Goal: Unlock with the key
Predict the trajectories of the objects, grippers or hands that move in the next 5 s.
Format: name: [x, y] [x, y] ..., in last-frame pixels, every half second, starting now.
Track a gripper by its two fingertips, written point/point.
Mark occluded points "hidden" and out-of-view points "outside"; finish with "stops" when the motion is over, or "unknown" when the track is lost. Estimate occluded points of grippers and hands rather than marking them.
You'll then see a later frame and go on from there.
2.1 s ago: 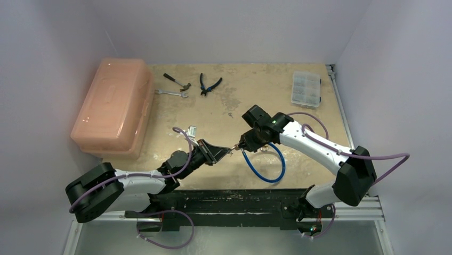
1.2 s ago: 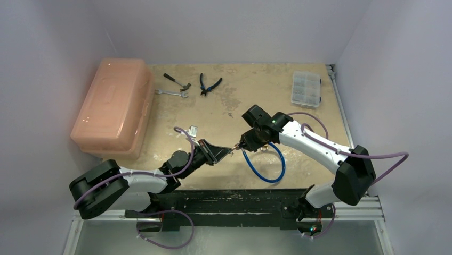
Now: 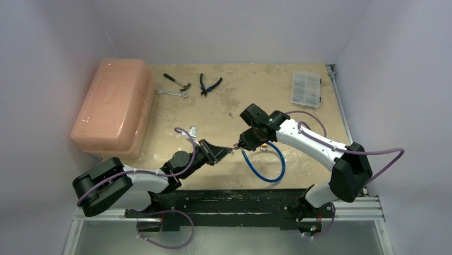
blue cable lock: [263, 158] [263, 158] [265, 155] [267, 155] [267, 155] [267, 155] [268, 155] [270, 154] [272, 153] [270, 154] [263, 156]
cable lock keys on a ring: [232, 150] [234, 149] [236, 149] [238, 150] [238, 150] [238, 150] [239, 150] [241, 149] [242, 149] [240, 151] [233, 155]
robot's left gripper: [230, 149]/[230, 149] [231, 148]/[231, 148] [234, 148]/[234, 148] [236, 148]/[236, 148] [236, 148]/[236, 148] [236, 148]/[236, 148] [237, 148]/[237, 148] [239, 148]/[239, 148] [239, 145]/[239, 145] [240, 148]/[241, 148] [233, 152]/[237, 151]

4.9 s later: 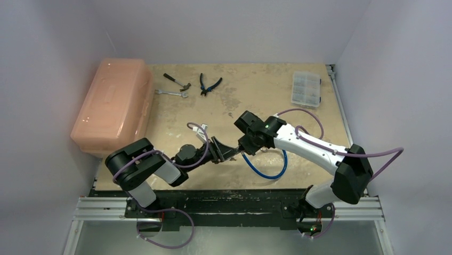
blue cable lock: [263, 156] [263, 156] [264, 156] [264, 155] [263, 155] [263, 156] [263, 160] [263, 168] stops
robot's left gripper: [234, 152]/[238, 151] [228, 151]/[234, 151] [228, 151]/[233, 152] [233, 153]/[234, 153] [233, 151]/[233, 151] [232, 152]/[233, 152] [233, 151]/[233, 152] [231, 150]/[231, 150] [229, 150]/[229, 150] [221, 141]/[227, 157] [214, 141]/[228, 159]

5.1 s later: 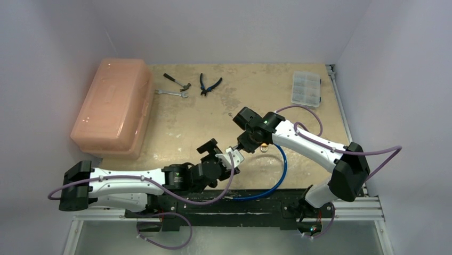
blue cable lock: [263, 168] [264, 168] [265, 168] [265, 168] [267, 165] [264, 155] [251, 143] [230, 138] [207, 137] [195, 134] [187, 131]
cable lock keys on a ring: [231, 150] [232, 151] [235, 155] [236, 155] [238, 154] [235, 146] [221, 134] [201, 134] [182, 140] [168, 140] [152, 135]
robot's left gripper: [214, 143]/[229, 161] [225, 167]/[231, 185] [229, 183]/[229, 201] [232, 192]/[231, 203] [233, 198]/[233, 198] [237, 180]/[237, 181] [224, 171]/[224, 171] [214, 167]/[214, 167] [203, 164]/[204, 164] [201, 165]/[201, 165] [199, 165]/[200, 165]
robot's right gripper: [241, 144]/[244, 147] [244, 142]/[247, 146] [247, 145]/[249, 148] [248, 145]/[251, 149] [249, 145]/[252, 149] [249, 137]/[252, 141] [233, 122]/[236, 125] [207, 119]/[210, 122] [182, 126]/[186, 127] [176, 131]/[179, 131] [172, 124]/[190, 124]

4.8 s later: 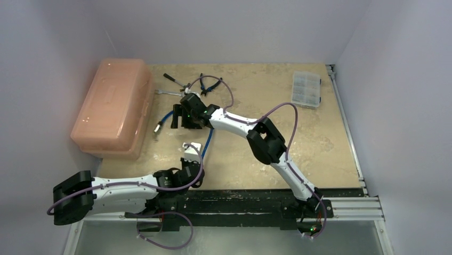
blue cable lock: [189, 132] [184, 128] [184, 123] stops
robot's left gripper: [200, 164]/[200, 164] [204, 160]/[205, 160] [207, 151]/[209, 151] [204, 150]/[216, 151] [199, 140]/[218, 142] [188, 126]/[207, 136] [182, 125]/[201, 134] [181, 125]/[200, 135] [180, 125]/[199, 134] [180, 125]/[199, 134] [184, 122]/[203, 132]
robot's right gripper: [171, 126]/[188, 127] [182, 113]/[201, 113] [225, 113]/[245, 114] [248, 126]/[268, 128] [247, 126]/[266, 127] [231, 116]/[247, 117] [226, 115]/[235, 114] [230, 113]/[235, 113] [231, 111]/[232, 111] [233, 111]/[233, 111] [233, 104]/[233, 104]

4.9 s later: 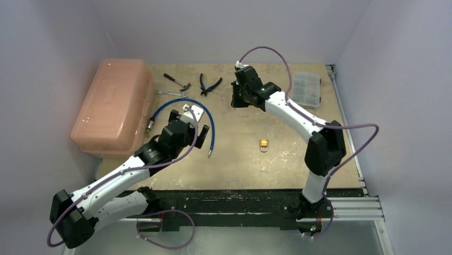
small silver padlock key: [235, 108] [235, 110] [239, 116] [242, 118] [240, 120] [238, 127] [239, 127] [239, 127] [239, 126] [238, 127] [233, 134]
robot's left gripper: [183, 122]/[202, 131] [203, 122]/[216, 133] [222, 126]/[231, 136] [231, 126]/[239, 135] [230, 120]/[237, 133] [235, 129]/[238, 139] [236, 127]/[238, 132] [237, 127]/[238, 130] [237, 124]/[239, 128] [238, 127]/[238, 127] [234, 133]/[234, 133]
robot's right gripper: [233, 103]/[233, 103] [233, 103]/[233, 103] [241, 112]/[241, 112] [245, 114]/[245, 114] [243, 117]/[243, 117] [241, 123]/[241, 123] [242, 124]/[242, 124] [242, 122]/[242, 122] [242, 122]/[242, 122] [242, 123]/[242, 123] [241, 125]/[252, 125]

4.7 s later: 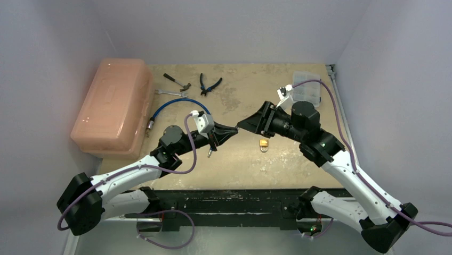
small silver padlock key: [237, 128] [230, 140] [222, 152] [223, 160] [223, 162] [222, 163] [223, 163] [229, 155] [248, 139] [271, 129] [294, 118]
robot's left gripper: [237, 130]/[237, 130] [227, 143]/[227, 143] [217, 159]/[217, 159] [220, 165]/[220, 165] [221, 167]/[221, 167] [221, 166]/[221, 166] [221, 166]/[221, 166] [212, 158]/[224, 167] [209, 148]/[223, 153] [227, 149]/[242, 151] [254, 141]/[268, 143]
robot's right gripper: [239, 123]/[246, 126] [241, 135]/[252, 130] [228, 153]/[233, 142] [225, 161]/[227, 150] [225, 164]/[224, 157] [224, 162]/[224, 160] [224, 161]/[224, 161] [228, 153]/[228, 153] [255, 136]/[255, 136] [287, 119]/[287, 119] [299, 118]/[299, 118]

